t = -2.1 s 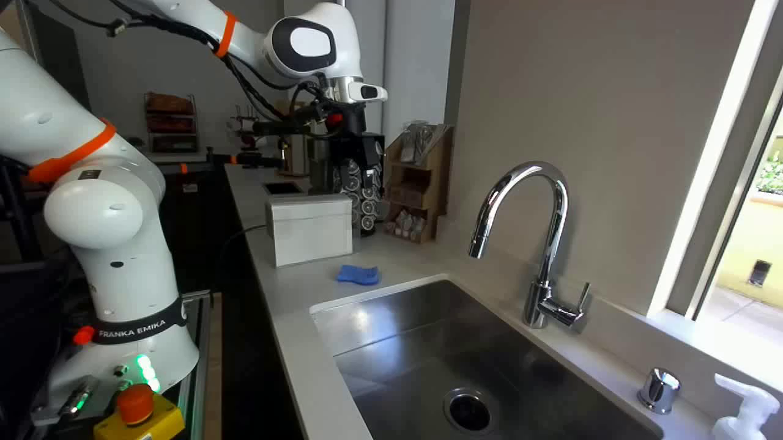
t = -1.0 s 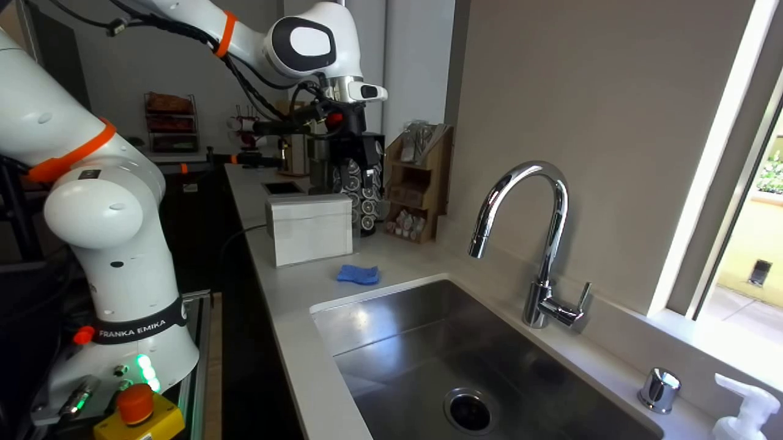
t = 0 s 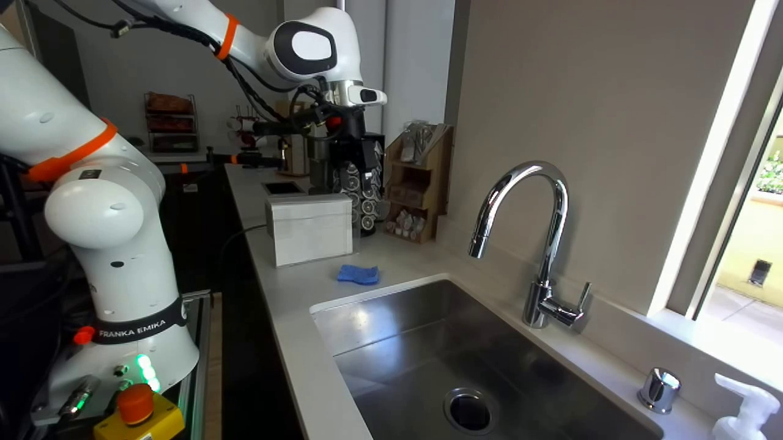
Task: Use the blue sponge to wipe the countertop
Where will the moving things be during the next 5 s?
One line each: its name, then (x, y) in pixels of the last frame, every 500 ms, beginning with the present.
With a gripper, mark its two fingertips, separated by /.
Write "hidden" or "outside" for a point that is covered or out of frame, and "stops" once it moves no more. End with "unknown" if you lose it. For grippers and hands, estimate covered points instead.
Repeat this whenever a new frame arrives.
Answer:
gripper: (368, 191)/(347, 189) (368, 207)/(352, 202) (354, 230)/(340, 221) (351, 237)/(337, 228) (348, 252)/(334, 243) (348, 272)/(335, 261) (349, 280)/(339, 268) (349, 281)/(340, 268) (350, 281)/(340, 268) (364, 274)/(356, 261) (370, 274)/(362, 261)

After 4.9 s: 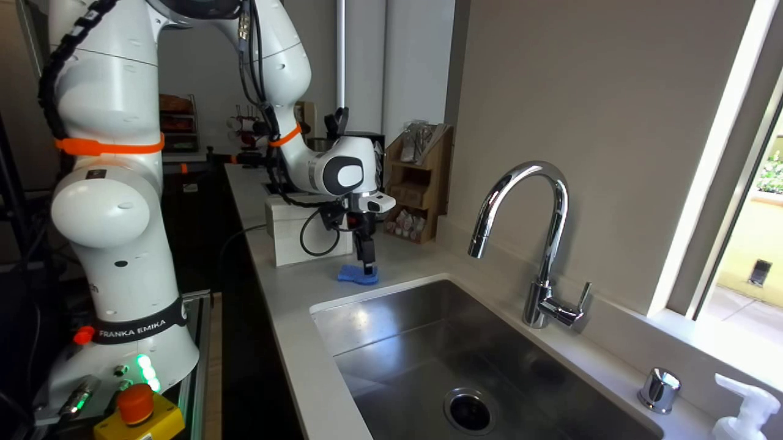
gripper: (370, 274)/(362, 261) (369, 276)/(362, 263) (369, 275)/(366, 268) (369, 273)/(368, 269) (375, 267)/(373, 256) (368, 270)/(365, 256) (366, 278)/(363, 264) (370, 284)/(367, 271) (371, 282)/(369, 273) (372, 278)/(372, 272) (381, 273)/(379, 258)

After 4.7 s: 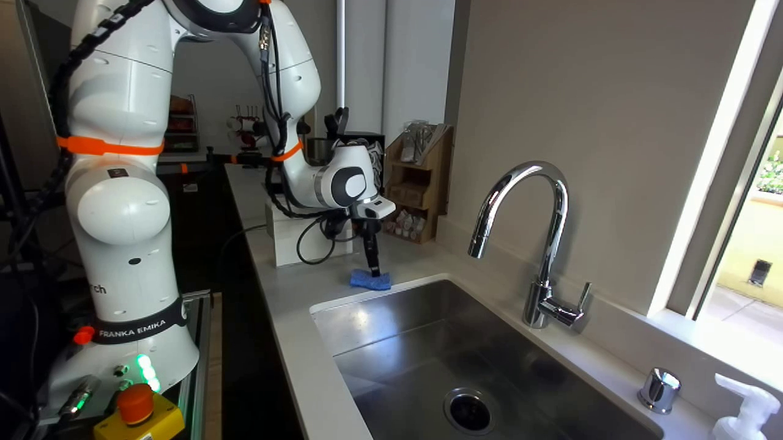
gripper: (377, 276)/(376, 265) (381, 273)/(379, 258) (368, 281)/(366, 266) (372, 280)/(370, 264) (367, 283)/(366, 268) stops

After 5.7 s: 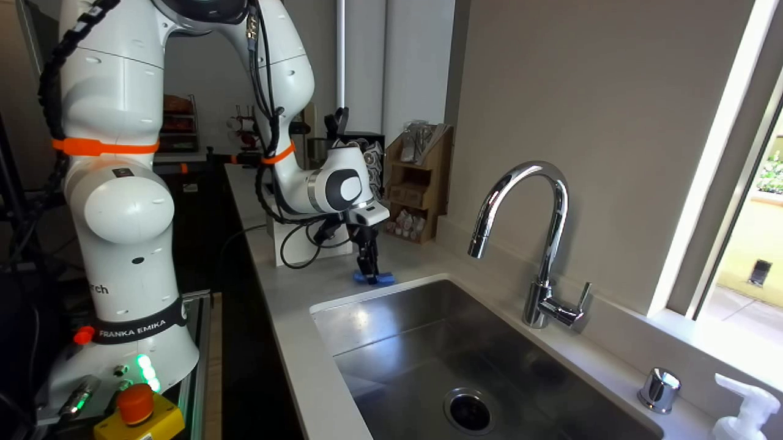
blue sponge: (373, 279) (375, 276) (381, 275) (390, 276) (387, 275) (372, 272) (362, 271) (359, 274) (356, 276) (366, 278) (384, 280)
gripper: (374, 283)/(376, 275) (376, 280)/(377, 274) (380, 280)/(380, 273) (395, 281)/(395, 275) (394, 279)/(393, 272) (377, 275)/(375, 269) (359, 276)/(358, 269) (351, 278)/(350, 271) (351, 280)/(351, 273) (367, 290)/(368, 282) (385, 290)/(385, 283)

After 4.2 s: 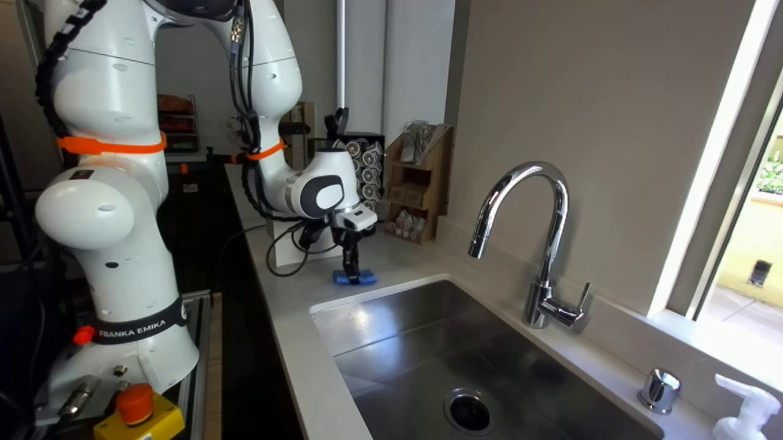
blue sponge: (355, 277) (373, 279) (391, 281) (408, 279) (425, 277) (441, 276) (452, 284) (448, 279) (442, 272) (436, 264) (425, 264)
gripper: (356, 284)/(356, 277) (373, 291)/(374, 283) (394, 289)/(394, 282) (411, 282)/(410, 275) (427, 280)/(425, 274) (444, 280)/(442, 274) (457, 290)/(455, 284) (458, 286)/(457, 279) (460, 271)/(458, 265) (441, 268)/(438, 262) (435, 268)/(431, 262)

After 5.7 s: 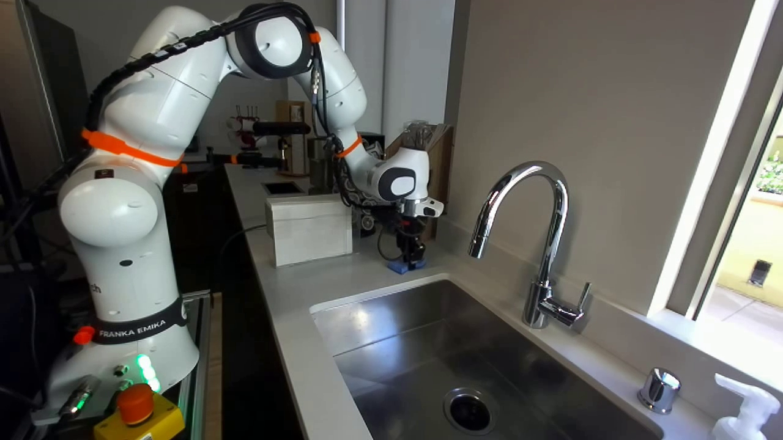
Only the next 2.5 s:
blue sponge: (407, 264) (391, 270) (387, 274) stops
gripper: (412, 269)/(407, 265) (396, 275)/(391, 270) (389, 280)/(384, 275) (395, 274)/(390, 269) (400, 259)/(388, 249) (390, 249)/(379, 239)

